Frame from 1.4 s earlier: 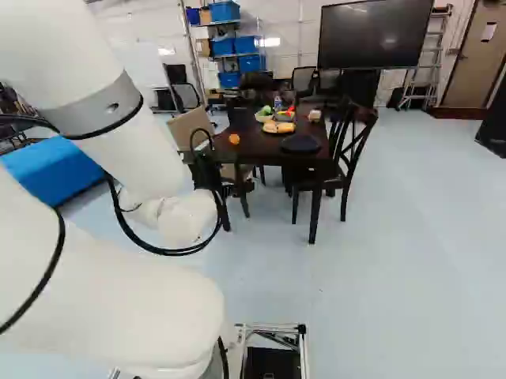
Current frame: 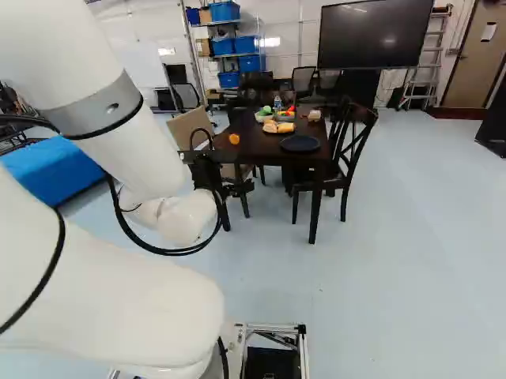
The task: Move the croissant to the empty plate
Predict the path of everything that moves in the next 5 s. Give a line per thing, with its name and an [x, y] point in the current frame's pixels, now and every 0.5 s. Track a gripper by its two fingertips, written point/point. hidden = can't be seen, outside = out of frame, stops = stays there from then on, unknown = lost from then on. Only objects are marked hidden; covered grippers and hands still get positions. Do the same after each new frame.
golden croissant: [234, 139] [231, 142] [228, 146] [225, 149] hidden hidden hidden [190, 181] [184, 188] [181, 193] [181, 193]

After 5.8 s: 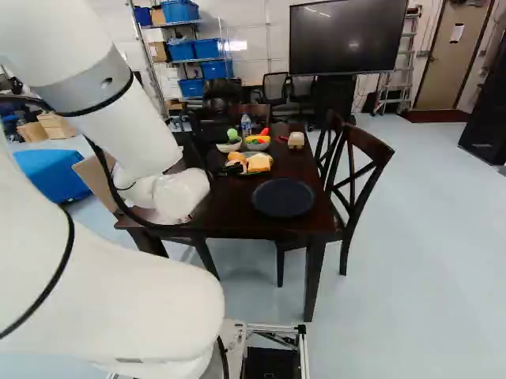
black gripper with orange fingertips: [198, 167]/[239, 165] [188, 163]/[229, 160] [178, 160]/[218, 156] [171, 159]/[211, 155] [165, 160]/[205, 156] [162, 164]/[202, 158] [160, 168]/[200, 162] [159, 173]/[200, 168] [158, 179]/[199, 172] [158, 188]/[198, 181] [159, 193]/[199, 186]

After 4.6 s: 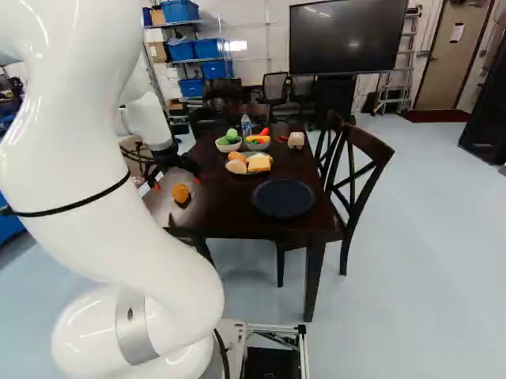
golden croissant: [181, 193] [181, 193] [181, 193] [181, 193] [181, 193] [181, 193] [180, 193] [179, 193] [179, 193] [182, 190] [190, 185]
black gripper with orange fingertips: [158, 189]/[198, 183] [159, 193]/[199, 187] [159, 194]/[198, 188] [159, 195]/[197, 188] [158, 195]/[197, 188] [163, 195]/[194, 190] [168, 195]/[189, 191] [169, 195]/[188, 191] [169, 195]/[188, 191] [173, 192]/[192, 188] [180, 187]/[200, 184]

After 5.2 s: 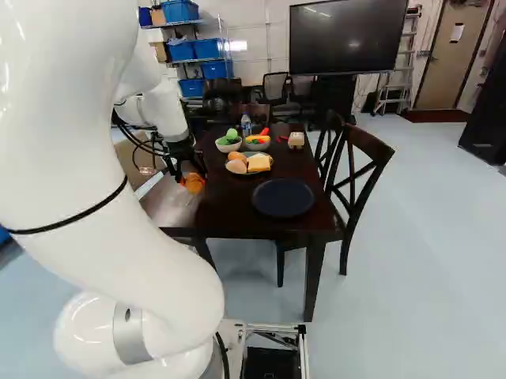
golden croissant: [194, 183] [206, 174] [219, 166] [233, 165] [246, 164] [260, 165] [268, 169] [276, 173] [283, 178] [284, 184] [284, 192]
black gripper with orange fingertips: [183, 185]/[204, 182] [195, 175]/[216, 173] [209, 168]/[230, 166] [222, 165]/[244, 165] [236, 164]/[257, 165] [249, 164]/[270, 166] [258, 167]/[279, 170] [266, 171]/[287, 175] [274, 175]/[294, 180] [275, 182]/[295, 187] [274, 189]/[294, 194]

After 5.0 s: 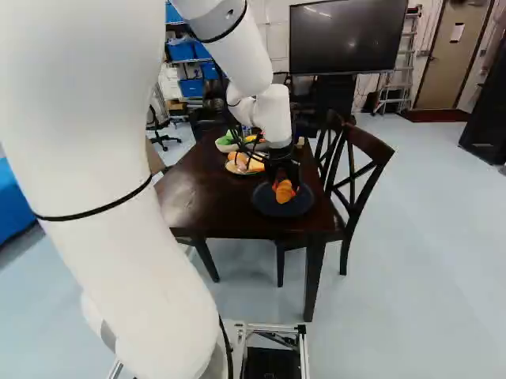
black gripper with orange fingertips: [274, 189]/[294, 194] [269, 187]/[300, 194] [265, 182]/[303, 191] [264, 175]/[302, 184] [264, 169]/[302, 177] [264, 163]/[302, 172] [263, 157]/[303, 166] [263, 157]/[301, 166] [260, 159]/[298, 167] [255, 163]/[293, 170] [247, 164]/[284, 171]

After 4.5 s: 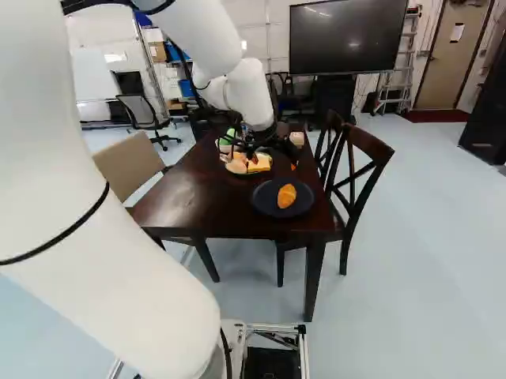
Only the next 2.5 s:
black gripper with orange fingertips: [255, 163]/[293, 170] [247, 164]/[284, 171] [238, 165]/[276, 171] [230, 168]/[269, 173] [224, 172]/[263, 176] [218, 177]/[258, 179]

